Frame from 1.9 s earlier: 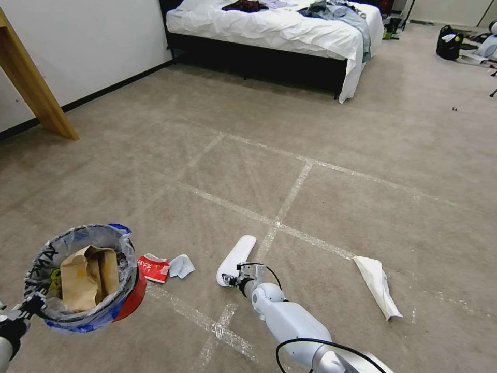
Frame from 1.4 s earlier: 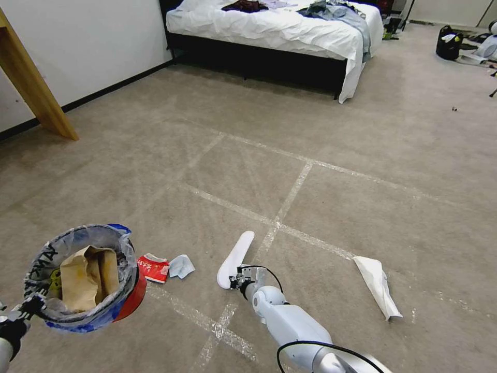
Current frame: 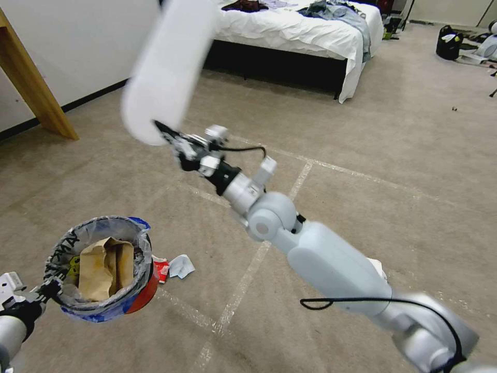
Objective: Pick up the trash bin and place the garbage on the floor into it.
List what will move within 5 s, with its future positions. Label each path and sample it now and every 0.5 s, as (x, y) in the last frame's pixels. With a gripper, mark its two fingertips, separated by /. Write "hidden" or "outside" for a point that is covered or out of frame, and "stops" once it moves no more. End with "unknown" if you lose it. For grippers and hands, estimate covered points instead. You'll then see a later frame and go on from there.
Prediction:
red trash bin with plastic liner: (102, 269) (101, 266) (100, 263) (100, 261) (100, 262) (100, 263) (101, 264) (97, 266) (90, 269) (83, 272) (77, 276)
white disposable slipper: (171, 59) (103, 122) (81, 179) (89, 211) (92, 224) (92, 233) (91, 242) (87, 247) (82, 250) (76, 253) (68, 257)
robot's left gripper: (65, 272)/(65, 272) (64, 267)/(65, 267) (64, 265)/(64, 265) (64, 264)/(64, 264) (65, 265)/(65, 265) (65, 267)/(66, 267) (66, 267)/(66, 266) (65, 269)/(65, 269) (58, 272)/(59, 272) (47, 277)/(47, 276) (37, 284)/(37, 283)
robot's right gripper: (166, 126)/(166, 126) (105, 184)/(105, 185) (118, 233)/(118, 233) (120, 252)/(120, 253) (128, 260)/(128, 261) (127, 257)/(126, 257) (132, 241)/(121, 262) (135, 203)/(109, 239) (157, 143)/(122, 166) (299, 82)/(266, 82) (398, 119)/(363, 114)

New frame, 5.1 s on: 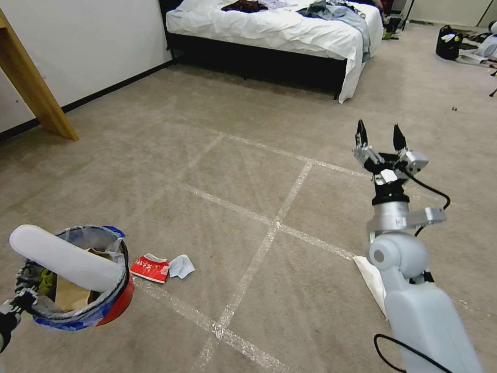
pale blue crumpled tissue: (181, 267) (186, 265) (202, 261) (220, 256) (235, 255) (247, 254) (257, 254) (257, 257) (258, 271) (259, 283) (259, 285)
flattened red paper cup: (151, 268) (156, 266) (174, 259) (193, 253) (208, 249) (221, 247) (231, 246) (231, 248) (231, 261) (231, 272) (231, 274)
robot's right gripper: (398, 128)/(363, 123) (397, 138)/(362, 132) (392, 142)/(357, 137) (385, 143)/(351, 138) (381, 144)/(347, 140) (381, 145)/(347, 141) (381, 147)/(346, 143) (377, 150)/(342, 147) (374, 151)/(340, 148) (369, 151)/(334, 149) (368, 151)/(333, 149)

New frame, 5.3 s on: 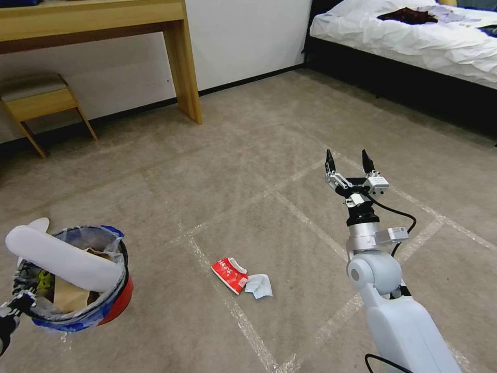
pale blue crumpled tissue: (259, 286) (259, 286) (259, 286) (259, 286) (259, 286) (259, 286) (259, 286) (259, 286) (259, 286) (261, 280) (262, 265)
robot's left gripper: (34, 286)/(35, 285) (36, 286)/(37, 285) (39, 285)/(39, 285) (39, 285)/(40, 285) (39, 285)/(39, 285) (37, 289)/(37, 288) (34, 291)/(34, 291) (28, 295)/(28, 294) (29, 294)/(29, 294) (29, 295)/(30, 294) (31, 291)/(31, 290)
robot's right gripper: (366, 152)/(330, 151) (368, 154)/(333, 153) (373, 156)/(337, 155) (371, 159)/(335, 158) (324, 213)/(294, 214) (305, 262)/(279, 268) (283, 275)/(260, 284) (277, 272)/(254, 282) (270, 274)/(258, 280) (265, 278)/(264, 279) (270, 253)/(270, 253)

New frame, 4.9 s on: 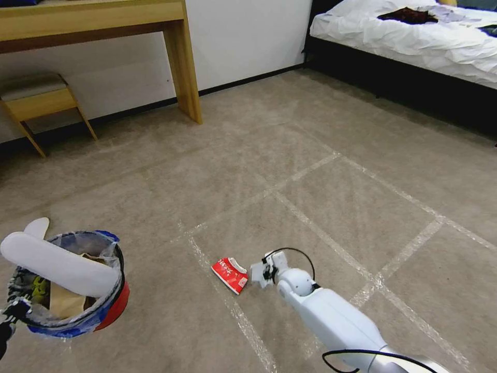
red trash bin with plastic liner: (68, 284) (89, 269) (111, 260) (127, 259) (138, 260) (137, 259) (133, 256) stops
white disposable slipper: (61, 264) (79, 250) (99, 241) (117, 239) (133, 241) (133, 239) (128, 237) (126, 235) stops
pale blue crumpled tissue: (262, 274) (261, 230) (245, 194) (223, 179) (203, 173) (137, 215) (123, 248) (127, 255) (127, 255) (125, 254) (127, 261)
robot's left gripper: (29, 292)/(30, 292) (47, 278)/(47, 278) (75, 261)/(75, 260) (99, 258)/(100, 258) (108, 255)/(108, 255) (107, 254)/(107, 254) (102, 251)/(102, 251) (101, 249)/(101, 249) stops
robot's right gripper: (268, 265)/(268, 265) (274, 224)/(273, 224) (250, 185)/(250, 185) (240, 166)/(240, 166) (212, 165)/(212, 165) (145, 205)/(145, 205) (134, 235)/(134, 235) (137, 243)/(137, 243) (138, 243)/(138, 243) (142, 234)/(131, 245) (151, 226)/(124, 252)

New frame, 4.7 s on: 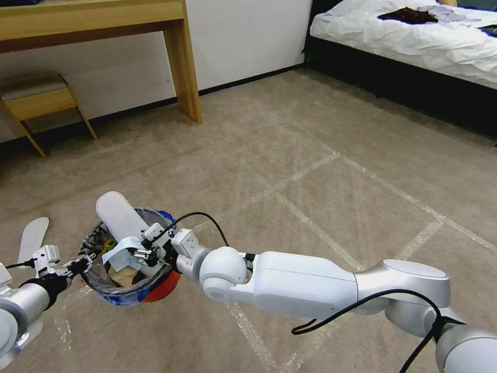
red trash bin with plastic liner: (130, 256) (129, 257) (129, 257) (128, 256) (127, 256) (123, 257) (116, 258) (107, 261) (101, 264) (98, 264) (96, 264)
white disposable slipper: (128, 232) (129, 232) (129, 232) (127, 231) (125, 232) (122, 232) (117, 233) (107, 235) (100, 237) (97, 238) (95, 238)
pale blue crumpled tissue: (123, 254) (129, 265) (133, 273) (133, 271) (132, 271) (129, 271) (124, 272) (116, 275) (111, 278) stops
robot's left gripper: (98, 251)/(99, 251) (97, 252)/(98, 251) (98, 252)/(99, 252) (96, 252)/(96, 251) (97, 253)/(97, 252) (93, 253)/(93, 253) (84, 254)/(85, 254) (73, 259)/(73, 259) (64, 265)/(64, 264) (63, 266)/(63, 266) (59, 267)/(60, 266)
robot's right gripper: (145, 230)/(127, 247) (154, 228)/(125, 257) (162, 238)/(136, 270) (159, 236)/(135, 269) (155, 228)/(128, 262) (153, 202)/(122, 233) (177, 137)/(138, 152) (249, 95)/(213, 100) (305, 117)/(270, 124) (300, 140)/(267, 149) (280, 159)/(249, 170)

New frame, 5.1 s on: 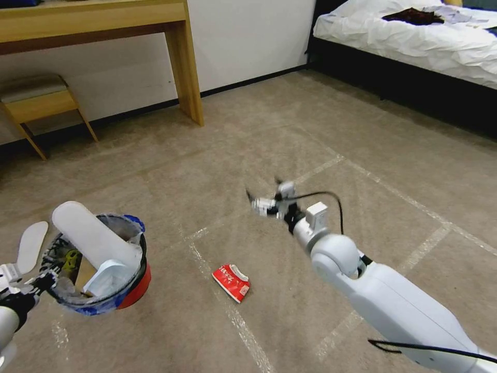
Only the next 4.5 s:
red trash bin with plastic liner: (96, 264) (97, 265) (98, 267) (97, 266) (98, 266) (100, 265) (103, 263) (107, 261) (110, 258) (115, 258)
white disposable slipper: (95, 238) (96, 239) (97, 240) (95, 239) (96, 240) (98, 240) (102, 237) (106, 235) (110, 233) (115, 232)
pale blue crumpled tissue: (107, 278) (108, 279) (109, 280) (108, 280) (109, 280) (111, 279) (115, 277) (118, 275) (121, 273) (125, 273)
flattened red paper cup: (232, 282) (232, 282) (231, 282) (231, 282) (231, 282) (231, 281) (222, 241) (212, 190) (202, 139) (129, 149)
robot's left gripper: (60, 265)/(60, 265) (63, 264)/(64, 264) (62, 267)/(63, 267) (61, 267)/(61, 267) (62, 267)/(62, 267) (64, 267)/(65, 267) (66, 267)/(67, 267) (69, 264)/(69, 264) (77, 257)/(77, 257) (82, 257)/(82, 257)
robot's right gripper: (277, 174)/(248, 186) (271, 247)/(248, 262) (263, 272)/(244, 290) (245, 268)/(228, 287) (247, 266)/(232, 282) (241, 271)/(235, 277) (238, 272)/(238, 272) (233, 218)/(233, 218) (219, 133)/(219, 134) (152, 140)/(152, 140)

